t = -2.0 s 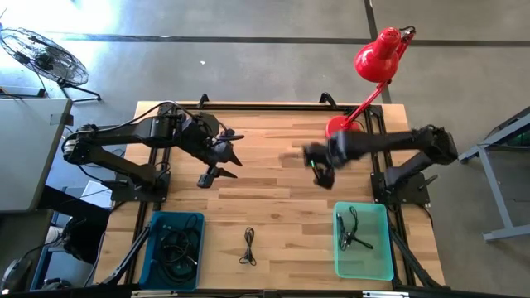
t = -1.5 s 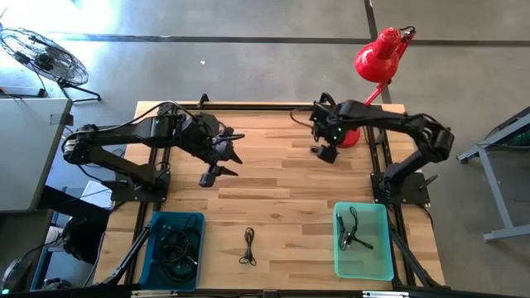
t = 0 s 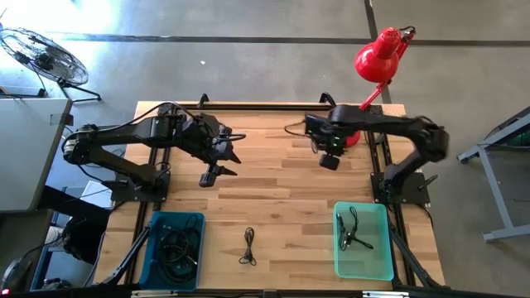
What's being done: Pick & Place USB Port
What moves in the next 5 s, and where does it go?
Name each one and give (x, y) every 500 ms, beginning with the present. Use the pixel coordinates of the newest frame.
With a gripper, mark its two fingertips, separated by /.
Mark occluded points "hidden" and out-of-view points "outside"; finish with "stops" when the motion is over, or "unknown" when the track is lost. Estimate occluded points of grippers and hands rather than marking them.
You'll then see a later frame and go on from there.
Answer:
small black bundled USB cable: (324, 149) hidden hidden (349, 243) stops
black looped USB cable: (248, 247) (248, 247) (248, 247) (248, 247) (248, 247) (248, 247) (248, 247) (248, 247) hidden (306, 216) (315, 210)
robot's left gripper: (241, 163)/(237, 174) (239, 167)/(235, 177) (234, 197)/(226, 206) (226, 210)/(217, 215) (234, 207)/(224, 211) (243, 236)/(233, 235) (251, 245)/(242, 244) (252, 243)/(248, 243) (264, 215)/(263, 215) (307, 207)/(306, 208) (322, 192)/(321, 193)
robot's right gripper: (336, 151)/(336, 150) (363, 212)/(364, 211) (351, 246)/(354, 244) (333, 241)/(341, 237) (325, 210)/(327, 204) (326, 211)/(329, 204) (327, 213)/(330, 206) (327, 216)/(329, 208) (326, 223)/(320, 210) (338, 215)/(330, 199) (319, 193)/(320, 175)

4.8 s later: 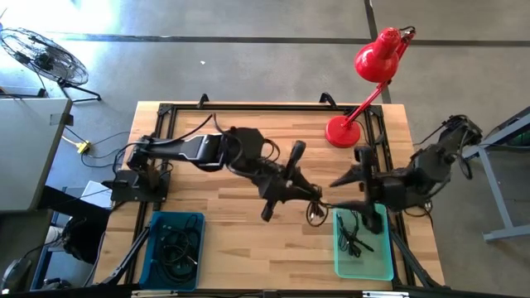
black looped USB cable: (316, 212) (313, 208) (314, 207) (312, 209) (317, 204) (324, 197) (326, 200) (341, 215) (355, 230) (360, 238) (359, 240)
robot's left gripper: (321, 199)/(321, 200) (322, 193)/(321, 194) (322, 195)/(322, 196) (322, 193)/(322, 194) (322, 185)/(322, 186) (323, 186)/(323, 187) (324, 185)/(322, 188) (298, 181)/(290, 191) (248, 202)/(241, 212) (244, 217)/(238, 228) (239, 200)/(235, 211)
robot's right gripper: (333, 208)/(330, 189) (312, 196)/(313, 182) (314, 192)/(315, 178) (319, 202)/(318, 181) (334, 218)/(327, 196) (326, 196)/(325, 176) (320, 189)/(319, 181) (336, 164)/(336, 163) (355, 203)/(355, 203) (359, 233)/(359, 233) (348, 222)/(350, 214)

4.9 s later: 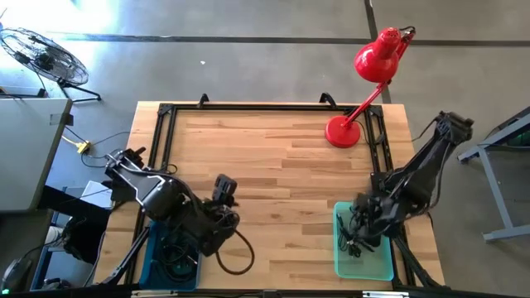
robot's left gripper: (239, 206)/(234, 217) (238, 184)/(235, 189) (205, 128)/(205, 129) (142, 100)/(142, 100) (151, 136)/(151, 136) (169, 153)/(169, 153) (195, 173)/(195, 173) (205, 182)/(205, 182) (210, 175)/(210, 175) stops
robot's right gripper: (354, 229)/(355, 223) (343, 175)/(342, 164) (389, 113)/(389, 112) (416, 100)/(416, 100) (427, 112)/(427, 112) (393, 145)/(393, 145) (360, 169)/(360, 169) (342, 178)/(342, 178) (337, 168)/(337, 168) (333, 169)/(333, 169) (332, 169)/(332, 169)

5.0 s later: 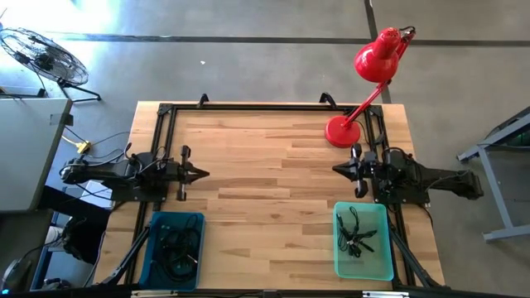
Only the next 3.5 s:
robot's left gripper: (210, 176)/(210, 176) (212, 178)/(212, 178) (212, 178)/(212, 178) (210, 176)/(210, 176) (210, 176)/(210, 176) (208, 162)/(208, 162) stops

